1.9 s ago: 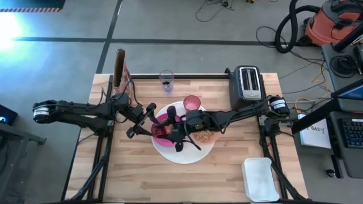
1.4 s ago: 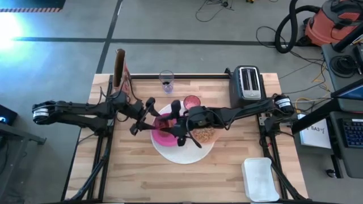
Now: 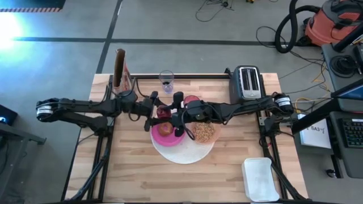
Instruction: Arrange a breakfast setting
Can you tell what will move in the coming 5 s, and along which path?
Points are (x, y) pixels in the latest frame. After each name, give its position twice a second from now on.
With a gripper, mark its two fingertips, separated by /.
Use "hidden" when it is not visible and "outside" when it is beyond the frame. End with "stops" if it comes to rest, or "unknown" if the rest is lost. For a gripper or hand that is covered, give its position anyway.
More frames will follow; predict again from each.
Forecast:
dark red fruit: (164, 113) (163, 112) (161, 111) (160, 110) (162, 107) (166, 103) (170, 100) (172, 103) stops
robot's left gripper: (171, 110)/(169, 121) (171, 111)/(169, 120) (169, 110)/(167, 120) (167, 108)/(167, 117) (167, 103)/(168, 112) (170, 98)/(174, 105) (172, 96)/(177, 101) (173, 99)/(178, 104) stops
robot's right gripper: (163, 113)/(163, 105) (163, 112)/(163, 104) (162, 111)/(162, 103) (160, 106)/(162, 98) (163, 98)/(167, 90) (175, 89)/(180, 81) (190, 85)/(194, 78) (185, 89)/(189, 81) (175, 98)/(179, 91) (181, 102)/(185, 94) (209, 85)/(215, 80)

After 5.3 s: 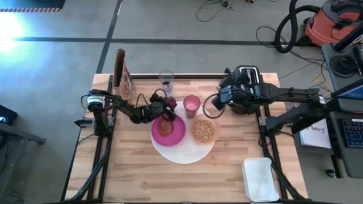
robot's left gripper: (172, 99)/(177, 104) (170, 97)/(176, 103) (170, 97)/(176, 102) (170, 97)/(175, 102) (170, 98)/(176, 103) (170, 99)/(175, 104) (170, 100)/(176, 105) (171, 102)/(176, 107) (172, 100)/(178, 106) (174, 97)/(179, 104) (165, 98)/(169, 107)
robot's right gripper: (218, 86)/(224, 81) (229, 93)/(234, 88) (232, 101)/(236, 97) (232, 102)/(236, 97) (232, 101)/(236, 95) stops

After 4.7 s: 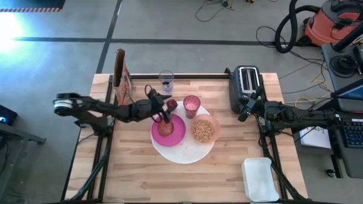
spoon with teal handle: (167, 86) (167, 86) (167, 86) (167, 86) (167, 86) (167, 86) (166, 84) (165, 82) (164, 80) (163, 78) (169, 93)
robot's left gripper: (173, 96)/(178, 105) (160, 98)/(164, 107) (157, 89)/(161, 97) (161, 82)/(165, 90) (163, 77)/(167, 85) (165, 77)/(168, 82) (166, 79)/(166, 79) (167, 76)/(167, 77) (162, 73)/(162, 73) (154, 70)/(154, 70) (154, 77)/(154, 77)

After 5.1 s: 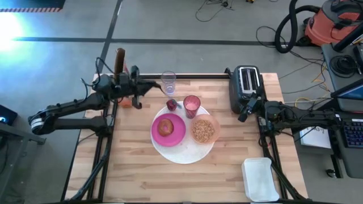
spoon with teal handle: (170, 96) (181, 114) (193, 127) (206, 130) (211, 128) (211, 124) (212, 120) (211, 121) (212, 120) (216, 118) (220, 116)
robot's left gripper: (156, 82)/(156, 82) (171, 100)/(171, 100) (187, 113)/(187, 113) (205, 113)/(205, 113) (210, 110)/(210, 110) (211, 103)/(211, 103) (211, 100)/(211, 100) (211, 100)/(211, 100) (211, 101)/(211, 101) (210, 104)/(209, 106) (203, 104)/(199, 108)
robot's right gripper: (232, 100)/(236, 94) (231, 99)/(234, 96) (225, 108)/(225, 106) (218, 118)/(217, 117) (216, 120)/(217, 118) (209, 126)/(210, 124) (207, 130)/(208, 127) (209, 128)/(209, 127) (209, 128)/(209, 128) (209, 127)/(209, 127) (216, 122)/(216, 122)

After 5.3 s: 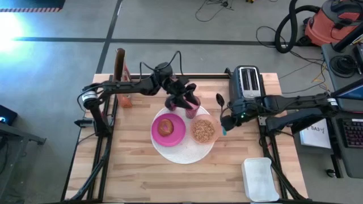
spoon with teal handle: (222, 114) (227, 122) (227, 126) (227, 129) (226, 131) (227, 131) (227, 131) (226, 130) (224, 129) (222, 130) (222, 131)
robot's left gripper: (198, 105)/(193, 109) (181, 105)/(173, 109) (163, 99)/(160, 106) (152, 100)/(150, 107) (141, 96)/(140, 103) (140, 94)/(139, 101) stops
robot's right gripper: (221, 124)/(221, 124) (226, 131)/(226, 131) (225, 136)/(225, 136) (224, 139)/(224, 139) (223, 139)/(223, 139) stops

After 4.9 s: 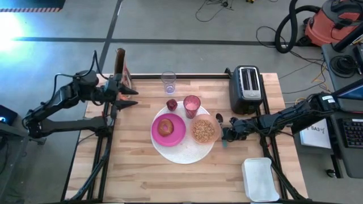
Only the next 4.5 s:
robot's left gripper: (139, 94)/(139, 102) (137, 94)/(137, 102) (137, 94)/(136, 102) (136, 95)/(135, 102) (131, 91)/(132, 98) (130, 95)/(131, 102) (127, 95)/(128, 102) (126, 95)/(127, 102) (133, 96)/(134, 103) (143, 98)/(144, 105)
robot's right gripper: (220, 138)/(221, 138) (221, 139)/(222, 139) (220, 139)/(222, 139) (222, 141)/(223, 141) (224, 138)/(224, 137) (225, 135)/(224, 132) (226, 128)/(226, 125) (229, 125)/(229, 122) (229, 119)/(229, 116) (229, 119)/(229, 116)

